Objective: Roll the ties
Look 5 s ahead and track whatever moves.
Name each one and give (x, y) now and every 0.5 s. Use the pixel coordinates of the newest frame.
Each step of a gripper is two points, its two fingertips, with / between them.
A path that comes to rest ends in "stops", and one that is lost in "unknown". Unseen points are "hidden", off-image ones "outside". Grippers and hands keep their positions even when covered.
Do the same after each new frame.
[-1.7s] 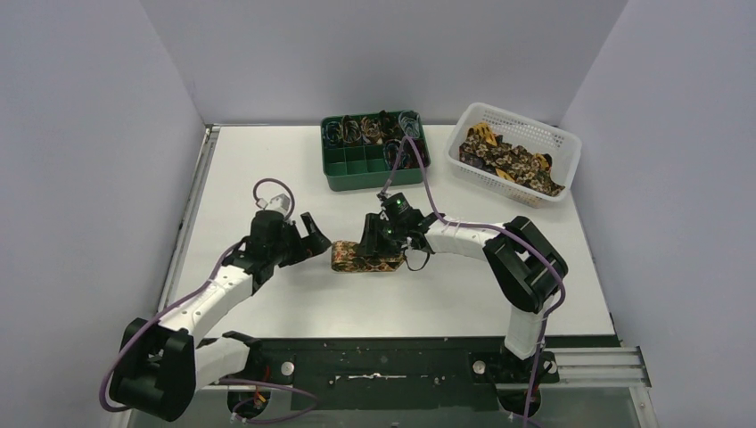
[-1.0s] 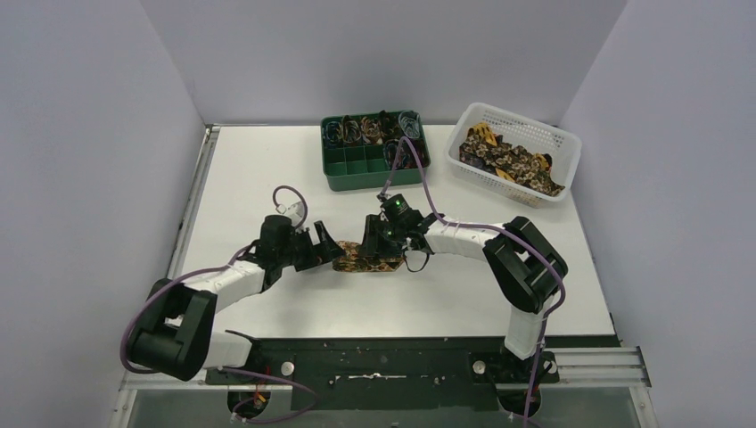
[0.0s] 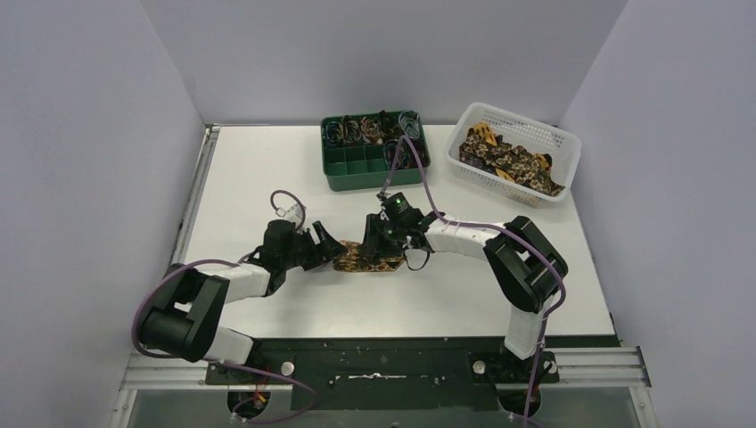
robot's left gripper: (329, 256)/(346, 249) (331, 256)/(344, 251) (329, 258)/(346, 253) (328, 259)/(346, 253) (334, 256)/(348, 250) (338, 257)/(351, 252) (341, 259)/(350, 255) (332, 254)/(341, 251) (323, 248)/(336, 248) (326, 244)/(340, 247) (342, 240)/(357, 245)
robot's right gripper: (361, 254)/(375, 255) (362, 253)/(376, 254) (359, 250)/(374, 252) (364, 250)/(376, 252) (365, 251)/(377, 253) (365, 252)/(377, 253) (365, 252)/(377, 253) (363, 242)/(378, 244) (384, 234)/(399, 237) (388, 237)/(403, 241) (401, 241)/(416, 246)

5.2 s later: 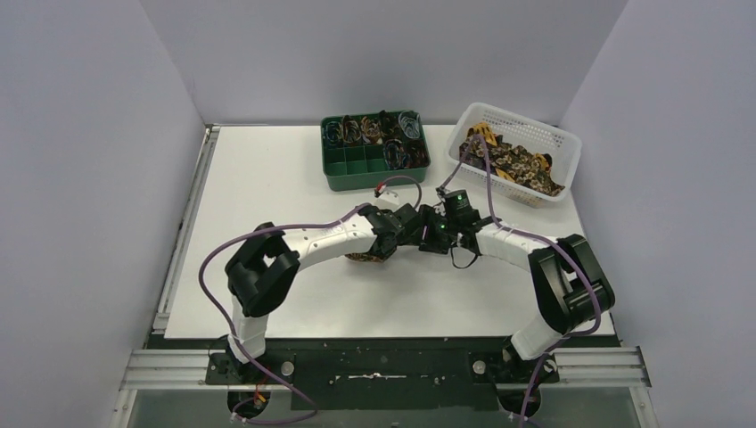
brown floral patterned tie: (371, 248) (387, 246) (403, 245) (413, 244) (419, 244) (421, 244) (422, 243) (422, 242) (422, 241) (423, 242) (412, 241)
robot's left gripper: (346, 239)/(361, 244) (362, 237)/(377, 243) (379, 236)/(395, 244) (388, 236)/(405, 245) (405, 233)/(422, 243) (418, 236)/(435, 245) (427, 239)/(444, 247) (428, 230)/(452, 239) (384, 229)/(408, 231) (383, 231)/(404, 231) (364, 239)/(384, 237)
robot's right gripper: (404, 242)/(420, 247) (414, 241)/(429, 248) (425, 240)/(439, 249) (439, 236)/(453, 247) (444, 235)/(457, 245) (450, 232)/(462, 243) (455, 233)/(467, 245) (452, 231)/(463, 241) (429, 227)/(445, 232) (435, 241)/(448, 245) (424, 240)/(436, 242)

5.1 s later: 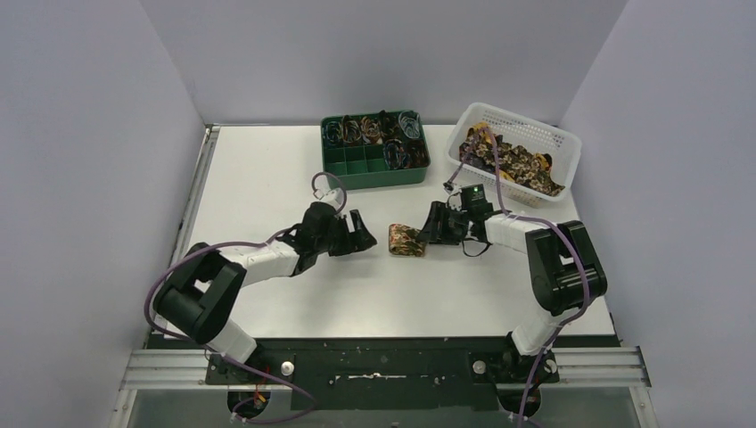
brown floral patterned tie: (408, 240) (389, 242) stops
robot's left gripper: (355, 245)/(376, 241) (343, 244)/(363, 236) (358, 248)/(377, 241) (367, 247)/(385, 238) (377, 247)/(388, 241) (375, 245)/(388, 241) (371, 243)/(388, 238) (364, 245)/(382, 239) (376, 246)/(389, 240) (381, 246)/(392, 240) (374, 243)/(389, 237)
robot's right gripper: (417, 239)/(429, 241) (399, 240)/(411, 241) (397, 239)/(409, 240) (398, 238)/(410, 240) (401, 237)/(412, 239) (402, 239)/(412, 241) (400, 244)/(405, 245) stops

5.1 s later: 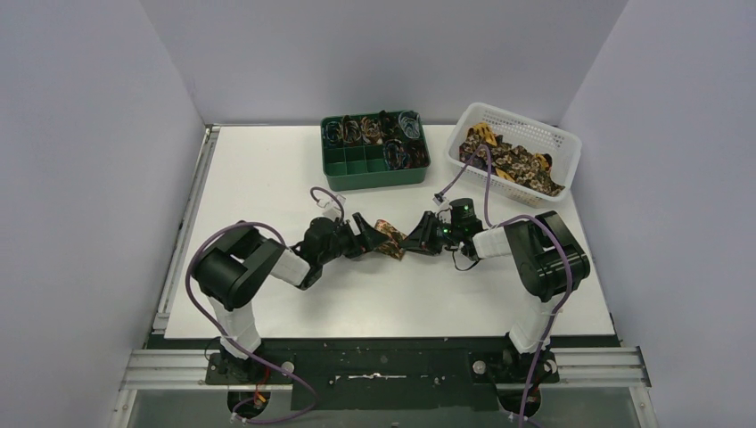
brown floral patterned tie: (391, 240) (391, 240) (390, 240) (389, 245) (389, 245) (389, 249) (387, 252) (383, 251) (381, 259) (380, 264) (378, 257)
robot's left gripper: (371, 242)/(387, 237) (382, 242)/(395, 239) (385, 245)/(392, 243) (384, 249)/(388, 248) (382, 248)/(387, 250) (382, 249)/(386, 253) (382, 253)/(386, 258) (376, 254)/(380, 258) (375, 260)/(378, 265) (373, 263)/(376, 268) (370, 255)/(374, 260)
robot's right gripper: (400, 246)/(404, 247) (400, 246)/(404, 247) (400, 245)/(404, 248) (408, 233)/(421, 239) (407, 220)/(419, 213) (392, 245)/(397, 227) (385, 260)/(385, 240) (388, 256)/(390, 237) (382, 253)/(380, 228) (383, 250)/(382, 226) (383, 259)/(384, 230)

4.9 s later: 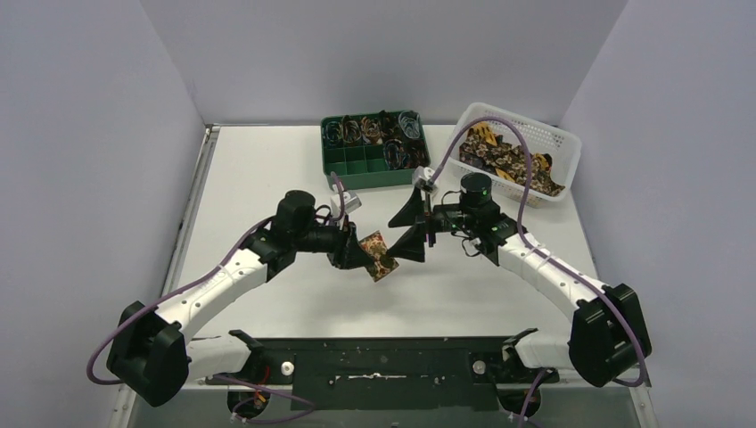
robot's right gripper: (385, 254)/(387, 225) (375, 268)/(378, 240) (378, 267)/(375, 240) (381, 262)/(378, 231) (376, 263)/(370, 230) (382, 283)/(371, 257) (377, 278)/(371, 258) (376, 276)/(371, 261) (373, 269)/(369, 254) (375, 273)/(370, 256) (372, 265)/(370, 259)

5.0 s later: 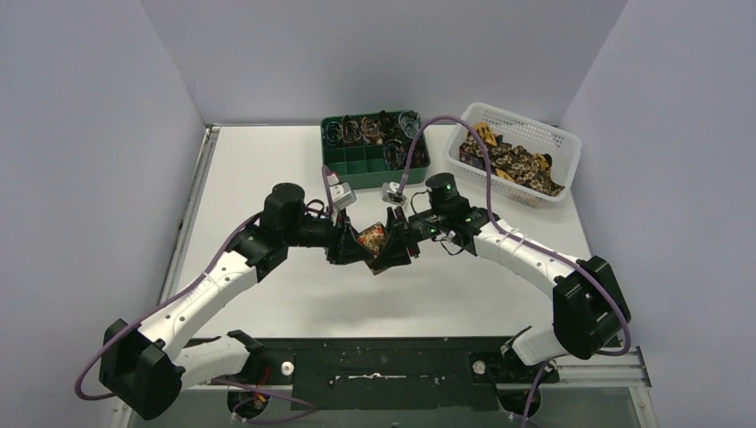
brown floral patterned tie: (376, 248) (372, 245) (384, 189) hidden hidden hidden (389, 171) stops
robot's left gripper: (371, 248)/(374, 254) (347, 221)/(366, 240) (286, 216)/(317, 211) (271, 235)/(302, 222) (274, 239)/(305, 227) (280, 243)/(309, 231) stops
robot's right gripper: (372, 265)/(370, 259) (369, 262)/(368, 255) (378, 200)/(385, 198) (375, 154)/(384, 154) (371, 164)/(380, 164) (373, 166)/(381, 164) (380, 177)/(388, 174) (384, 182)/(392, 180) (379, 181)/(394, 175) (375, 177)/(395, 170) (376, 174)/(392, 168)

